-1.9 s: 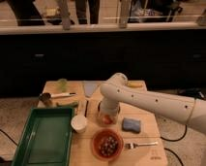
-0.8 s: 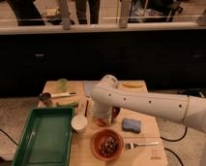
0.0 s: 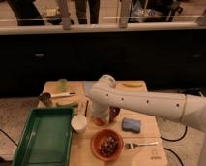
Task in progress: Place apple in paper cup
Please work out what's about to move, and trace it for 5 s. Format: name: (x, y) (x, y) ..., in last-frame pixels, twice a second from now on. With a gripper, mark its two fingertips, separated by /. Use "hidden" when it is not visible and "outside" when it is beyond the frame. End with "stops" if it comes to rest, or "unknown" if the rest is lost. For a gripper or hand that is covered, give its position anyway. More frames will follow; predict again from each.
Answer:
red apple: (100, 120) (99, 120) (98, 119) (98, 119) (98, 119) (97, 119) (96, 118) (96, 118) (95, 118) (94, 119) (93, 119)
robot's right gripper: (98, 124)/(96, 124) (97, 123)/(95, 123) (97, 123)/(95, 123) (97, 123)/(95, 122) (96, 122)/(94, 122) (96, 122)/(94, 122) (96, 122)/(94, 122) (95, 122)/(93, 122) (94, 121)/(92, 121) (93, 122)/(91, 122) (92, 122)/(90, 123)

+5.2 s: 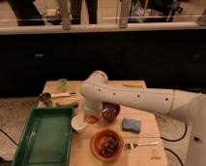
red apple: (92, 119) (92, 119) (91, 119) (90, 119) (89, 119) (89, 120) (89, 120) (89, 120) (88, 121) (90, 124) (90, 125)
robot's right gripper: (92, 122)/(90, 123) (91, 123)/(89, 123) (90, 123)/(88, 123) (89, 123)/(88, 123) (89, 123)/(87, 124) (88, 124)/(86, 124) (89, 124)/(85, 126) (95, 122)/(78, 128) (97, 121)/(75, 129) (91, 124)/(81, 128) (94, 123)/(79, 129)

